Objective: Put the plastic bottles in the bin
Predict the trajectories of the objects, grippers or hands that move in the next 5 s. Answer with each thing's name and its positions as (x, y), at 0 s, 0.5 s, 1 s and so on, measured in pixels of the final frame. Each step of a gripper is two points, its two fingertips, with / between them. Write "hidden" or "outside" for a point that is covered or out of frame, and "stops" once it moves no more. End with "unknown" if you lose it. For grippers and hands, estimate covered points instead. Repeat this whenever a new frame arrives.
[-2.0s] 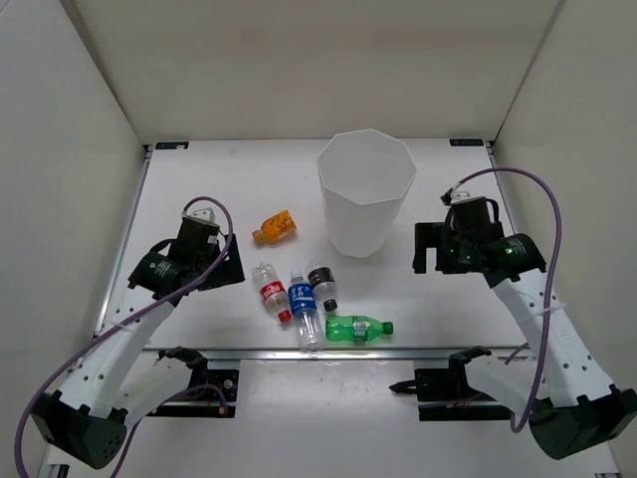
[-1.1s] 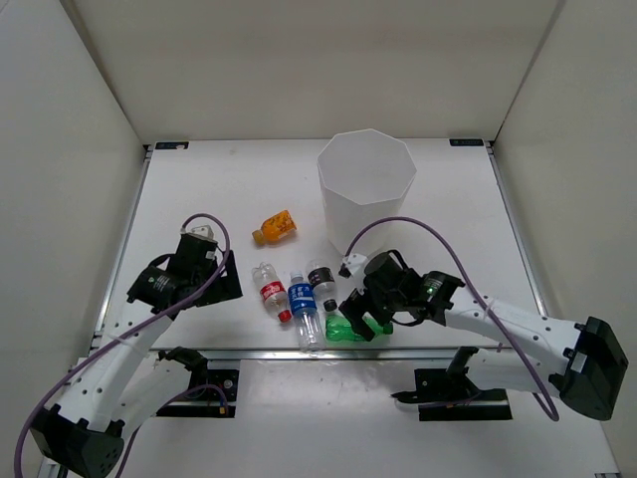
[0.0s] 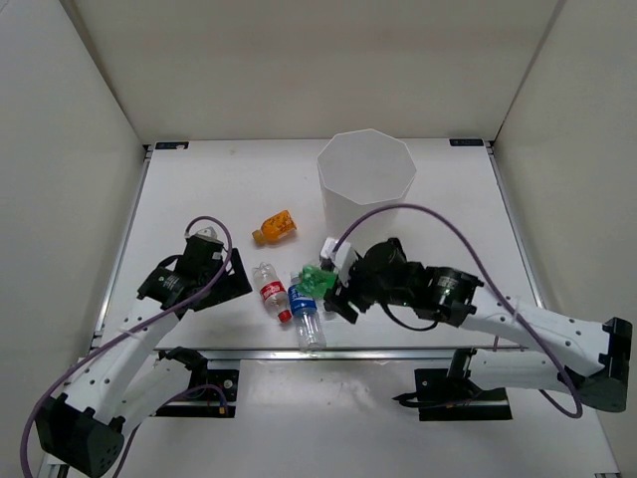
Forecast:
green plastic bottle: (335, 285) (371, 145) (365, 178) hidden hidden hidden hidden hidden hidden hidden hidden
clear bottle with red label: (272, 291) (272, 291) (272, 291) (272, 291) (267, 289) (275, 246) (320, 137) hidden hidden hidden hidden
robot's left gripper: (218, 299)/(251, 288) (221, 296)/(253, 283) (227, 295)/(259, 282) (241, 292)/(273, 279) (255, 290)/(274, 282) (248, 243)/(270, 234) (319, 130)/(342, 123) (339, 146)/(377, 143) (237, 251)/(273, 247) (208, 305)/(242, 294) (211, 311)/(245, 299)
robot's right gripper: (327, 304)/(336, 281) (352, 160)/(371, 144) (349, 167)/(378, 146) (393, 155)/(433, 144) (459, 232)/(495, 244) (451, 245)/(486, 257) (431, 258)/(465, 264) (400, 277)/(432, 272) (327, 296)/(353, 277) (313, 278)/(332, 269) (317, 273)/(334, 267)

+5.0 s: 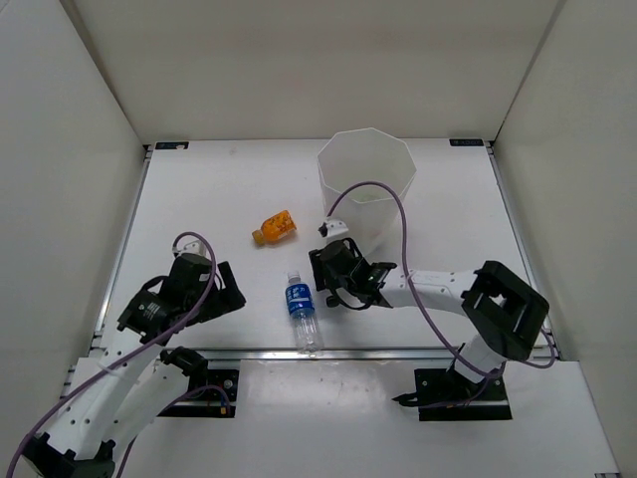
clear bottle with black label: (325, 280) (320, 224) (353, 153) hidden hidden hidden hidden hidden hidden hidden hidden
clear bottle with blue label: (303, 313) (303, 313) (303, 313) (303, 313) (300, 314) (296, 234) (348, 131) (367, 159) (373, 178) stops
small orange bottle: (276, 228) (276, 228) (276, 228) (276, 228) (276, 228) (276, 228) (276, 228) (276, 228) (276, 228) (277, 229) (284, 241)
robot's left gripper: (211, 311)/(244, 299) (218, 307)/(250, 295) (229, 303)/(261, 291) (258, 303)/(291, 298) (283, 305)/(315, 303) (286, 232)/(312, 227) (327, 99)/(356, 88) (312, 112)/(349, 111) (251, 185)/(277, 189) (261, 217)/(284, 220) (278, 236)/(299, 242)
robot's right gripper: (316, 274)/(333, 268) (304, 218)/(321, 206) (341, 142)/(361, 134) (366, 145)/(406, 132) (440, 209)/(479, 214) (450, 243)/(486, 252) (450, 247)/(486, 255) (453, 245)/(491, 251) (443, 248)/(478, 256) (436, 247)/(469, 258) (430, 249)/(460, 261)

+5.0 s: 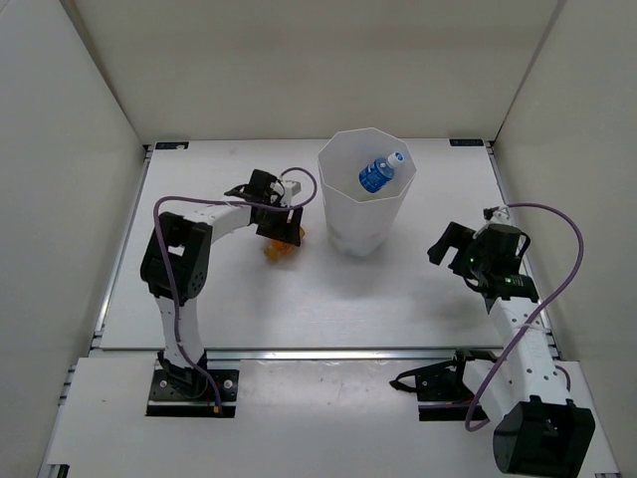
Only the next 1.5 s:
small orange bottle: (285, 242) (260, 153) (344, 155) (344, 186)
robot's left gripper: (279, 237)/(299, 243) (246, 149)/(273, 148) (334, 115)/(370, 115) (293, 136)/(331, 135)
robot's right gripper: (430, 250)/(460, 261) (432, 252)/(463, 262) (434, 251)/(465, 260) (439, 251)/(473, 260)

